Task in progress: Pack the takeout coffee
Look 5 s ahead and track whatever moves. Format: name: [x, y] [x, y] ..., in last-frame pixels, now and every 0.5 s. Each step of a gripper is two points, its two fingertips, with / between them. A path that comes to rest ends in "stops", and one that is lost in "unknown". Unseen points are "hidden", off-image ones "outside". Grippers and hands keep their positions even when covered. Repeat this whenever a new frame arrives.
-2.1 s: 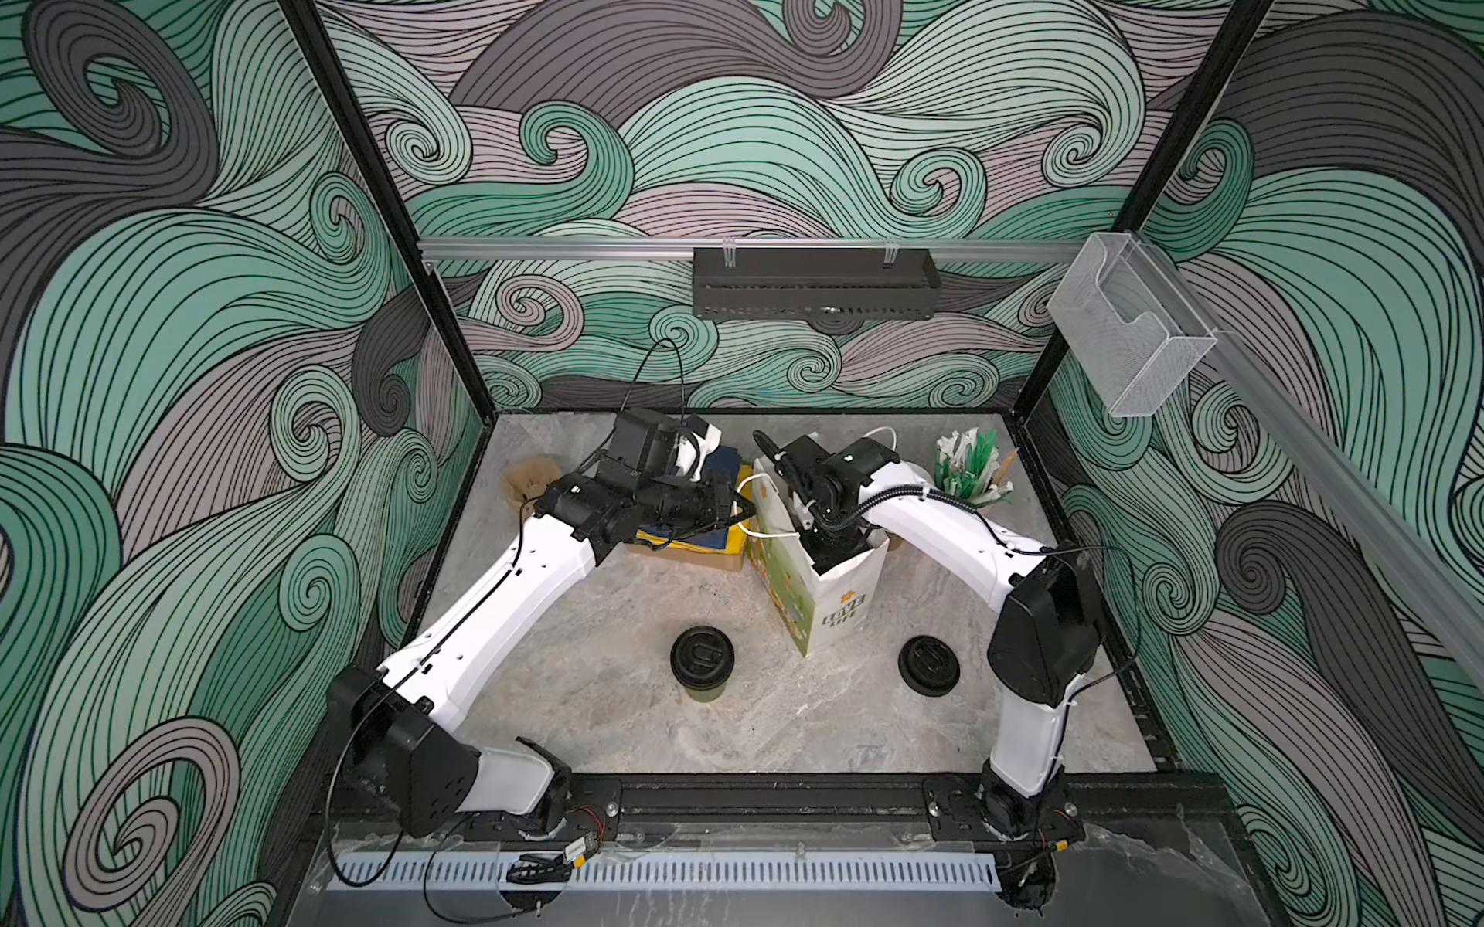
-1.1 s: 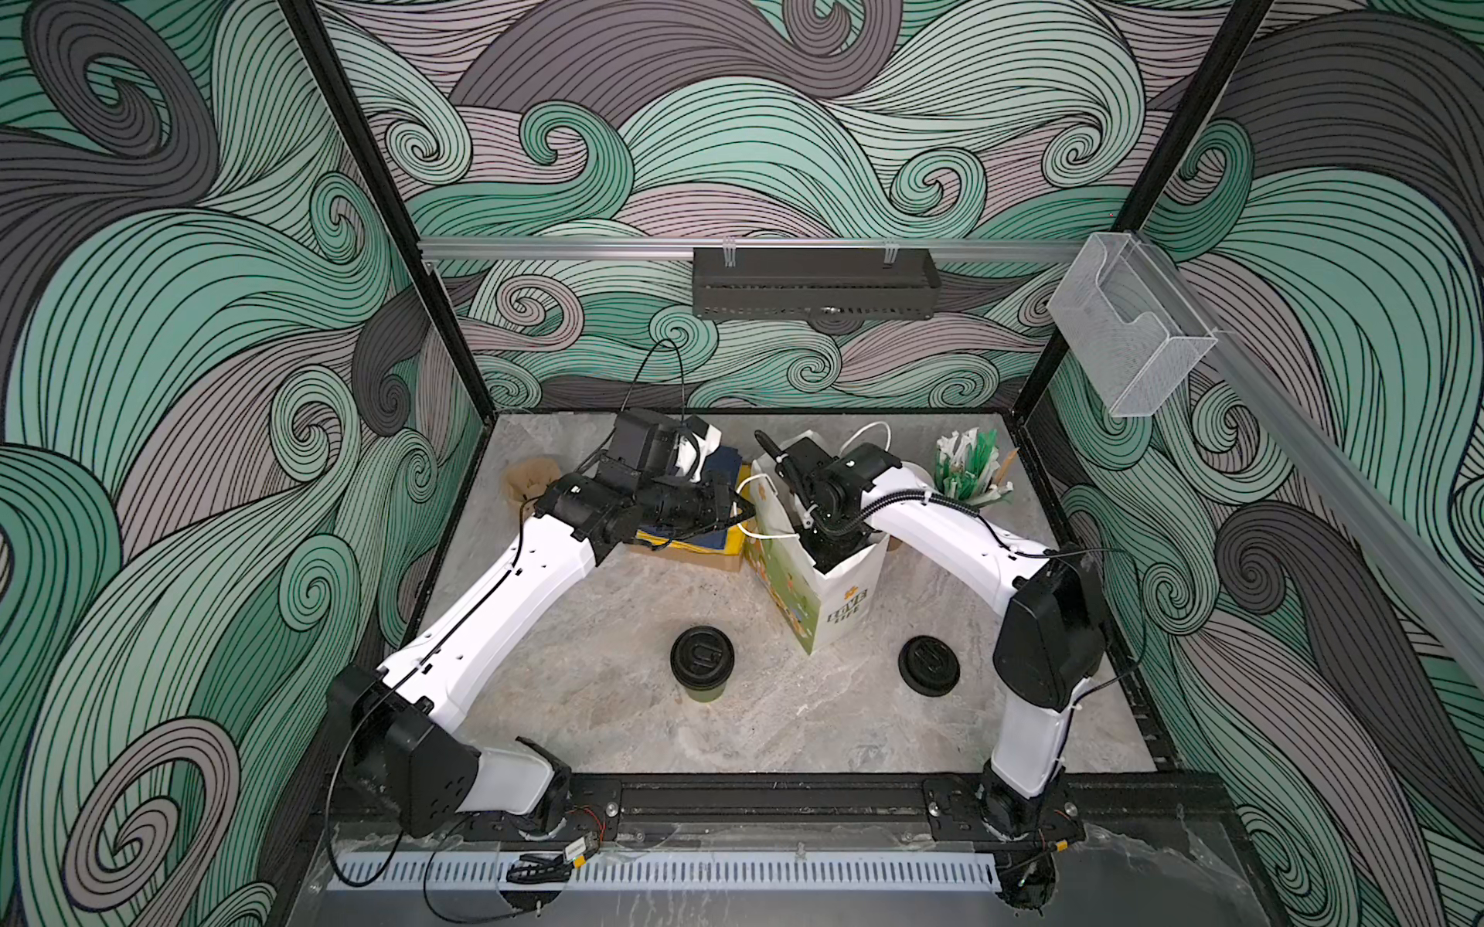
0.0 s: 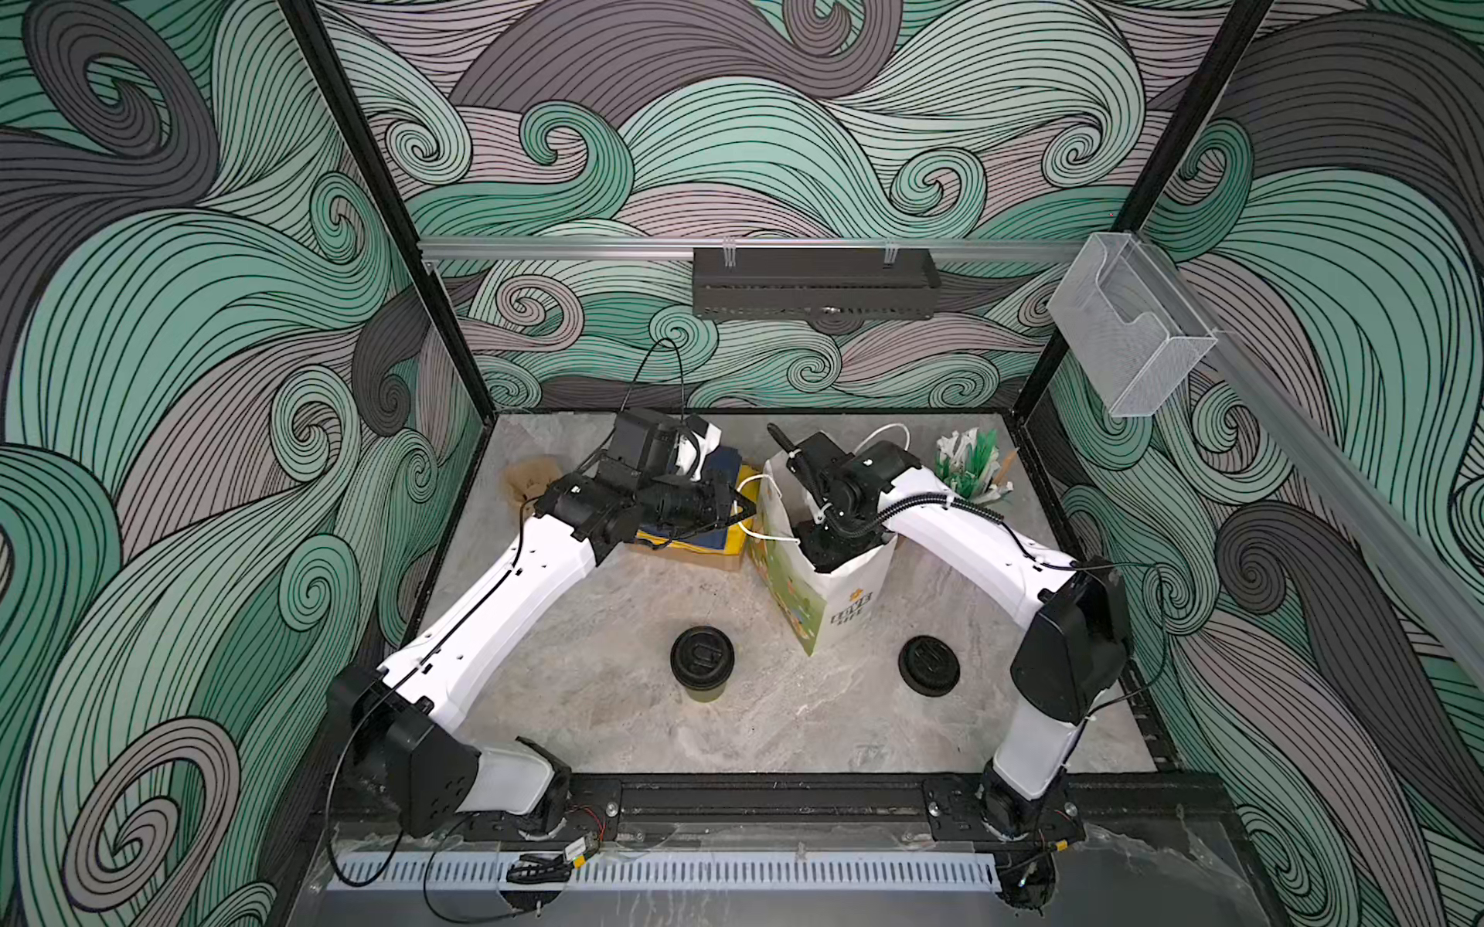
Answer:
printed white paper bag: [821, 556] [834, 548] [846, 540] [846, 536] [859, 534] [874, 533] stops
green coffee cup with black lid: hidden hidden hidden [846, 565] hidden hidden hidden hidden hidden hidden [883, 568]
robot's left gripper: [753, 511]/[754, 510] [753, 511]/[755, 510] [757, 510]/[759, 510] [764, 505]/[765, 504] [769, 501]/[780, 495] [753, 497]/[780, 487] [732, 427]/[761, 415] [742, 424]/[771, 415] [746, 420]/[775, 411] [746, 423]/[775, 415] [776, 423]/[809, 418]
robot's right gripper: [797, 571]/[850, 561] [801, 555]/[855, 550] [802, 550]/[851, 547] [796, 514]/[839, 511] [890, 508]/[941, 515] [931, 536]/[978, 562] [914, 528]/[955, 558] [926, 540]/[951, 558] [923, 541]/[937, 550] [923, 549]/[927, 551] [913, 571]/[916, 573]

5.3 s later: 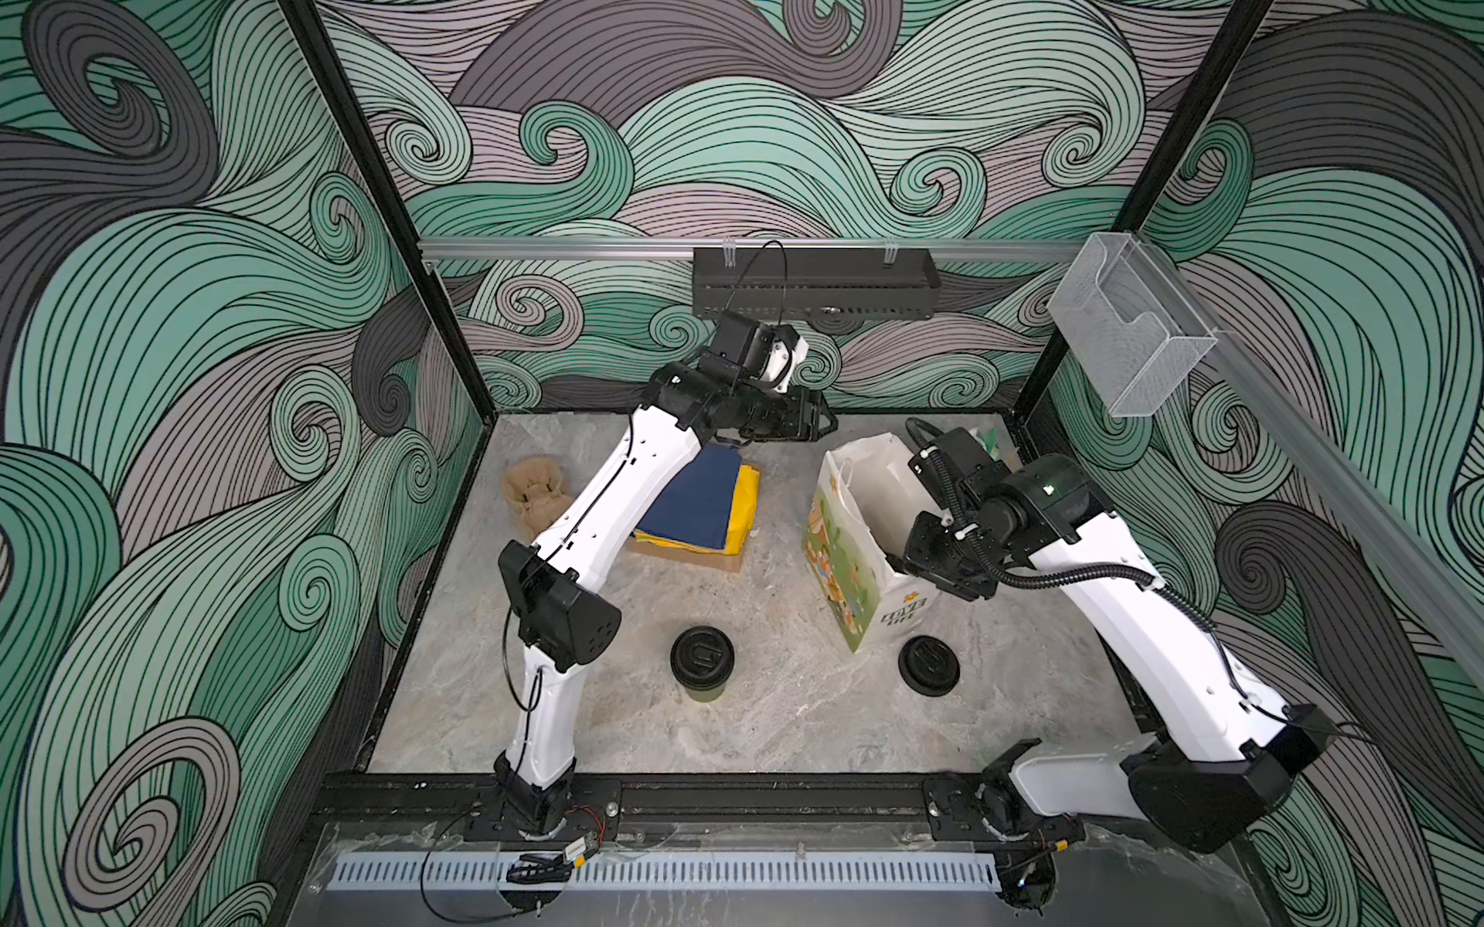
robot's left gripper: [802, 426]/[838, 425] [827, 429]/[860, 436] [840, 447]/[854, 450] [840, 447]/[842, 448] [801, 470]/[803, 470] [798, 493]/[803, 491] [778, 456]/[813, 446] [797, 468]/[824, 469] [809, 472]/[812, 472] [792, 483]/[795, 482] [764, 498]/[804, 481]
robot's right gripper: [907, 569]/[937, 583] [927, 561]/[971, 583] [943, 564]/[986, 587] [947, 568]/[990, 590] [948, 568]/[992, 588] [956, 551]/[1000, 573] [975, 559]/[1017, 584] [972, 560]/[1014, 586] [976, 560]/[1019, 586] [957, 556]/[993, 576] [948, 555]/[985, 574]

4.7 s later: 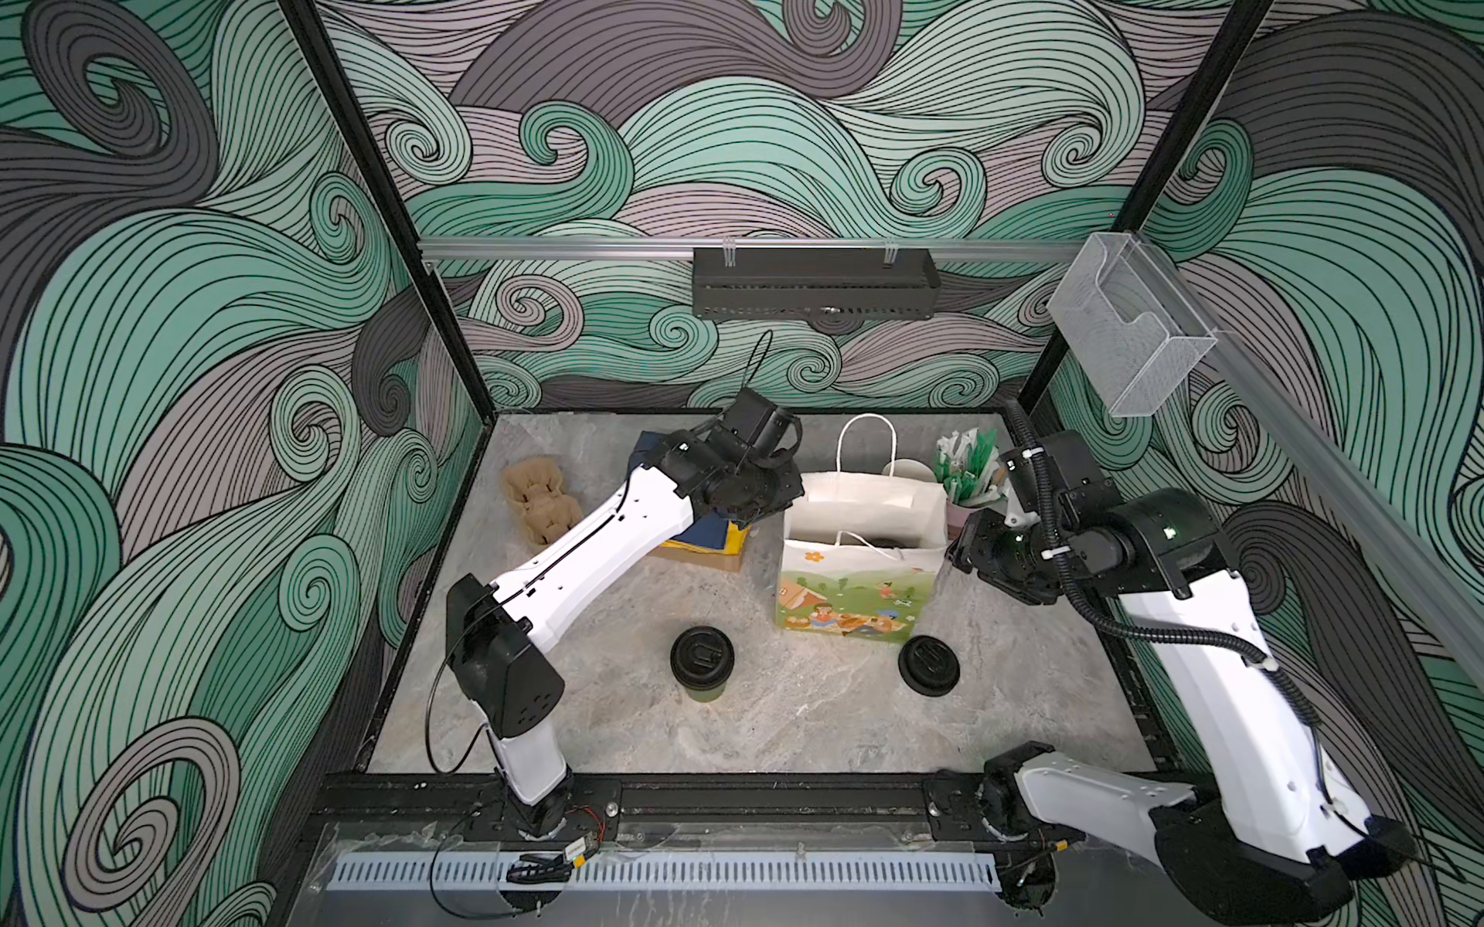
green coffee cup with black lid: hidden hidden hidden hidden hidden hidden [868, 559] [860, 547] [839, 545] stops
robot's left gripper: [788, 497]/[792, 495] [769, 452]/[812, 447] [816, 456]/[847, 473] [836, 463]/[853, 474] [837, 468]/[847, 475] [838, 476]/[840, 476] [805, 482]/[807, 482] [800, 495]/[802, 495] [785, 514]/[805, 507] [752, 488]/[788, 476] [754, 476]/[788, 468]
robot's right gripper: [948, 554]/[985, 573] [950, 561]/[987, 581] [949, 568]/[986, 588] [956, 574]/[993, 595] [959, 575]/[995, 597] [959, 569]/[995, 591] [948, 559]/[984, 582] [918, 543]/[957, 568] [869, 546]/[921, 568] [857, 547]/[899, 560] [874, 548]/[886, 551]

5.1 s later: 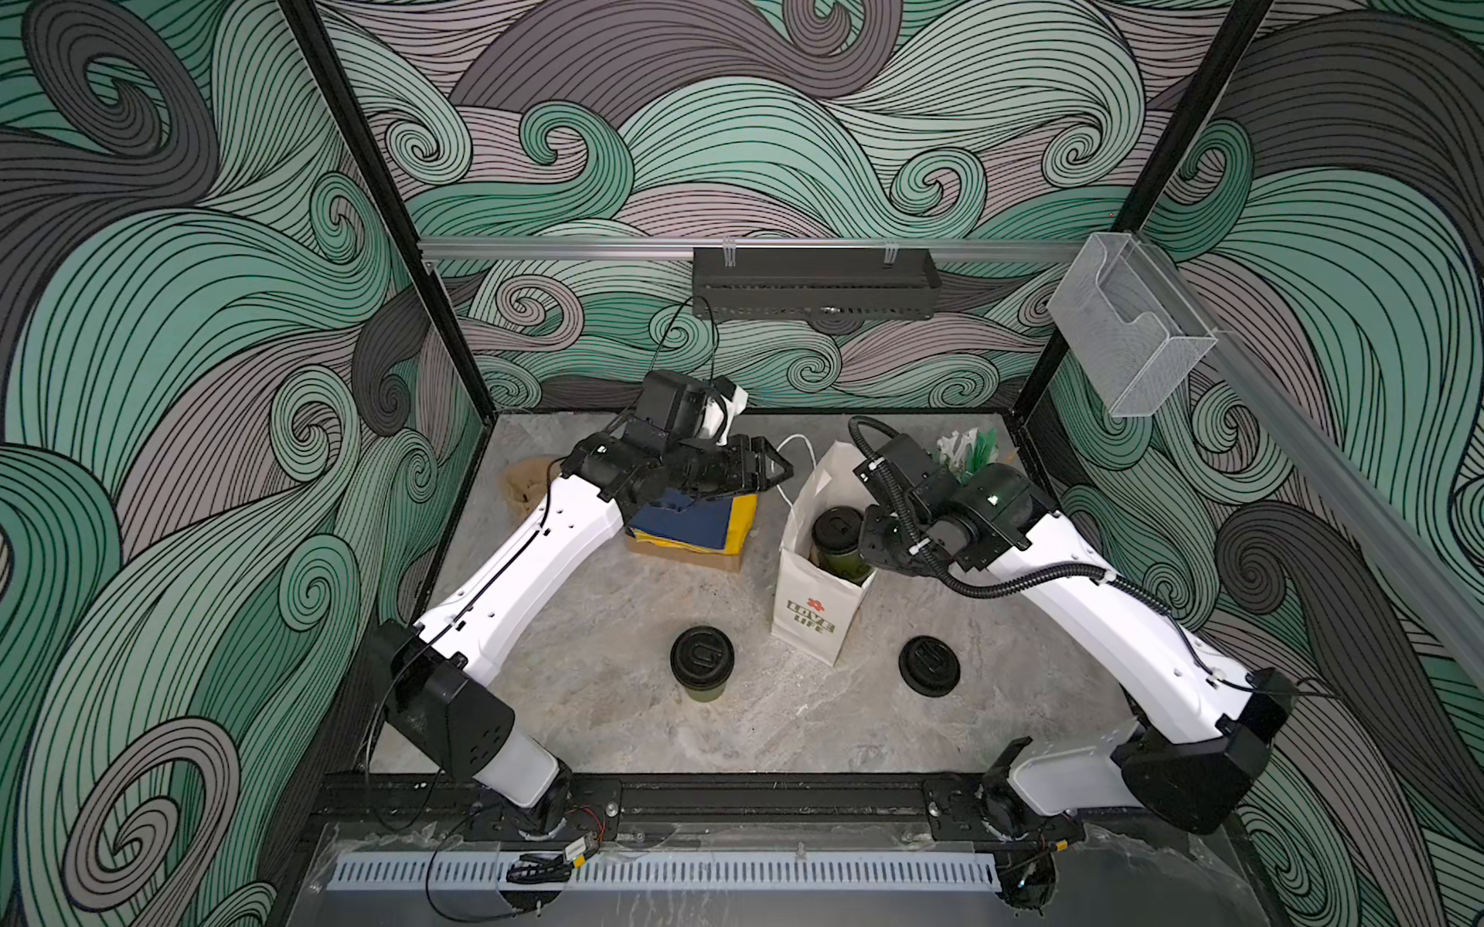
robot's left gripper: [758, 479]/[792, 471] [758, 491]/[791, 485] [773, 479]/[808, 469] [794, 480]/[800, 480] [794, 482]/[795, 482] [775, 496]/[797, 492] [712, 474]/[751, 464] [563, 537]/[597, 501] [515, 588]/[544, 544] stops
robot's right gripper: [876, 550]/[882, 552] [882, 550]/[883, 550] [886, 546]/[887, 546] [887, 545]/[888, 545] [882, 533]/[883, 533] [874, 528]/[886, 529] [871, 513]/[920, 517] [743, 629]/[793, 595] [682, 676]/[737, 635] [678, 665]/[726, 633] [681, 668]/[722, 640]

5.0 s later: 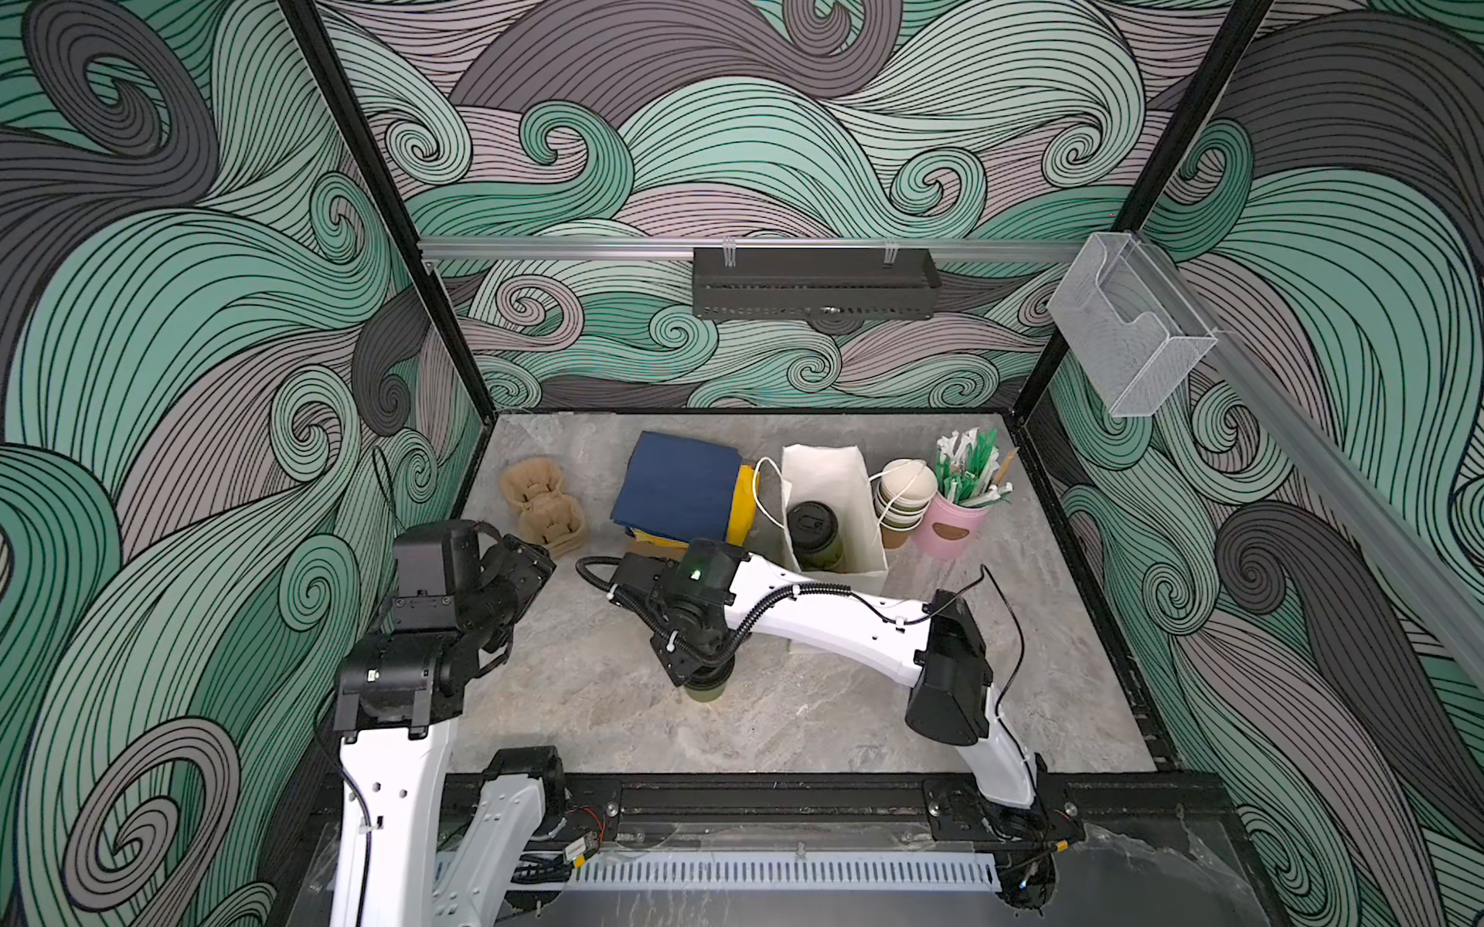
green coffee cup with black lid: [703, 663] [703, 663] [703, 663] [721, 658] [770, 630] [808, 567] [834, 512] [826, 524] [827, 537] [828, 547] hidden
robot's left gripper: [515, 594]/[544, 549] [516, 594]/[545, 549] [519, 592]/[548, 548] [536, 560]/[564, 520] [585, 503]/[612, 471] [663, 471]/[694, 450] [722, 489]/[749, 476] [737, 486]/[759, 476] [757, 489]/[761, 487] stops
robot's right gripper: [681, 668]/[722, 640] [683, 670]/[724, 643] [684, 670]/[722, 645] [689, 677]/[728, 649] [771, 635]/[817, 612] [836, 540]/[883, 535] [833, 506]/[880, 506] [810, 510]/[856, 510] [813, 525]/[856, 526] [809, 534]/[851, 534] [818, 556]/[860, 556]

